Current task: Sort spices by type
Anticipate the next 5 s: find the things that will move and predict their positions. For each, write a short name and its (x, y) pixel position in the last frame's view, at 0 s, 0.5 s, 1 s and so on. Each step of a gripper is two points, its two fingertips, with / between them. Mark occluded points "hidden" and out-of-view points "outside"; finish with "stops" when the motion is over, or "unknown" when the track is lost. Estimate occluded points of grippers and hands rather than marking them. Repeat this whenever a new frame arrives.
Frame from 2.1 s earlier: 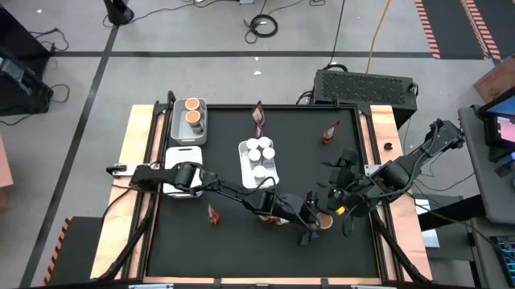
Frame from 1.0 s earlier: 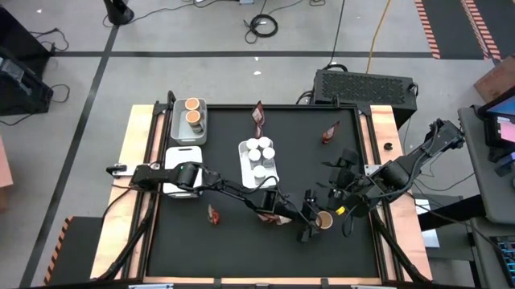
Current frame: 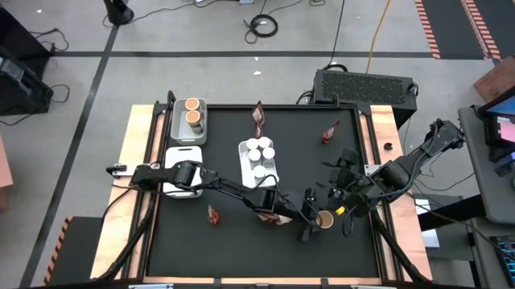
orange-lidded spice jar: (323, 219) (309, 216) (286, 182) (228, 120) (178, 104) (178, 105) (179, 105) hidden hidden (183, 115) (183, 115)
left gripper: (326, 212)/(321, 227) (314, 209)/(307, 224) (291, 174)/(286, 190) (230, 112)/(230, 128) (172, 99)/(186, 106) (172, 100)/(186, 106) (172, 100)/(187, 107) (174, 104)/(189, 112) (176, 108)/(192, 117) (178, 103)/(198, 116) (204, 112)/(217, 127)
right gripper: (320, 162)/(315, 183) (320, 162)/(316, 183) (321, 162)/(316, 183) (320, 162)/(315, 183) (317, 166)/(311, 187) (317, 167)/(311, 187) (316, 167)/(311, 187) (316, 167)/(311, 187) (316, 167)/(311, 187) (316, 167)/(311, 187) (311, 165)/(305, 186)

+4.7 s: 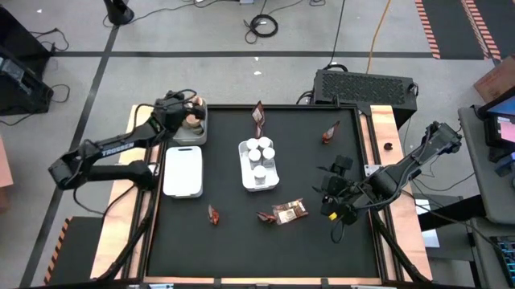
left gripper: (179, 99)/(201, 114) (220, 121)/(228, 136) (227, 158)/(229, 177) (220, 173)/(222, 193) (216, 182)/(216, 200) (219, 206)/(209, 220) (220, 210)/(208, 218) (219, 211)/(209, 217) (217, 211)/(210, 215) stops
right gripper: (316, 167)/(311, 187) (307, 164)/(302, 185) (285, 159)/(280, 178) (277, 155)/(272, 174) (278, 166)/(276, 185) (279, 189)/(282, 210) stops

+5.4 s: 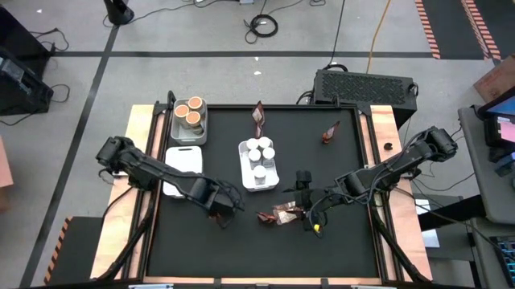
red spice packet: (217, 215) (198, 189) (178, 163) (178, 159) stops
left gripper: (219, 212)/(215, 214) (199, 185)/(195, 187) (180, 159)/(176, 160) (181, 155)/(177, 156) (184, 156)/(179, 157) (191, 147)/(178, 147) (233, 164)/(221, 169) (247, 182)/(237, 188) (260, 200)/(252, 207) (268, 214)/(262, 221) (256, 208)/(251, 213)

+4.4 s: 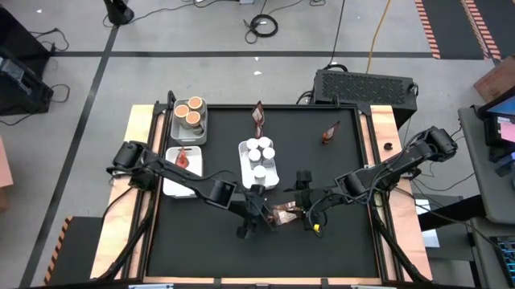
red-brown spice packet: (266, 218) hidden hidden hidden hidden (216, 177) hidden hidden hidden (227, 184) (227, 184)
left gripper: (270, 215)/(264, 222) (258, 209)/(253, 215) (246, 203)/(243, 208) (222, 179)/(220, 182) (210, 164)/(208, 168) (220, 175)/(218, 179) (225, 177)/(222, 182) (229, 179)/(225, 184) (230, 167)/(224, 174) (230, 154)/(221, 163) (234, 174)/(224, 184)

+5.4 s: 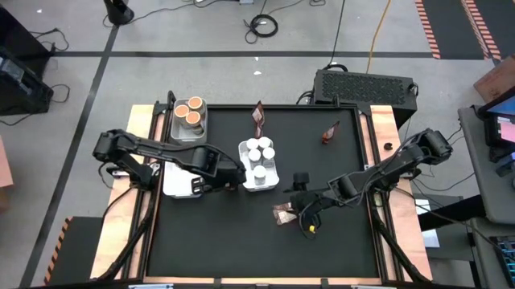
red-brown spice packet: (227, 184) (227, 184) (227, 184) (227, 184) (224, 178) (220, 171) (200, 155) (192, 155) (188, 159) stops
left gripper: (233, 179)/(223, 189) (233, 178)/(223, 188) (232, 179)/(223, 187) (229, 180)/(224, 185) (226, 174)/(221, 177) (222, 166)/(217, 168) (202, 150)/(197, 152) (195, 150)/(190, 152) (191, 155)/(186, 156) (192, 157)/(188, 158) (197, 155)/(184, 155)

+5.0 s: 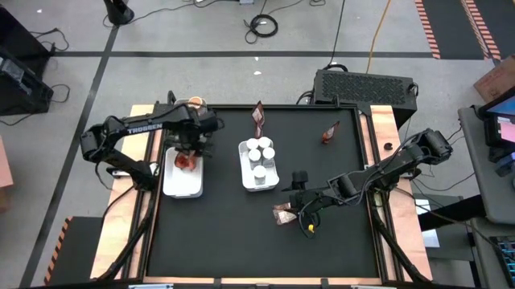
brown packet with white label: (290, 212) (290, 212) (290, 212) (290, 211) (289, 210) (290, 209) (289, 209) (288, 210) (284, 212) (278, 218) (274, 216)
left gripper: (197, 155)/(184, 155) (200, 137)/(186, 137) (229, 157)/(216, 163) (243, 187)/(238, 200) (241, 191)/(240, 204) (236, 187)/(236, 198) (244, 193)/(245, 203) (254, 206)/(253, 217) (256, 207)/(255, 218) (260, 214)/(258, 218) (264, 213)/(259, 222)
right gripper: (281, 190)/(284, 210) (281, 190)/(284, 210) (292, 201)/(295, 216) (297, 205)/(300, 221) (299, 205)/(302, 220) (301, 203)/(304, 217) (299, 203)/(303, 212) (296, 206)/(298, 210) (294, 209)/(295, 212) (290, 214)/(291, 217) (286, 212)/(286, 217)

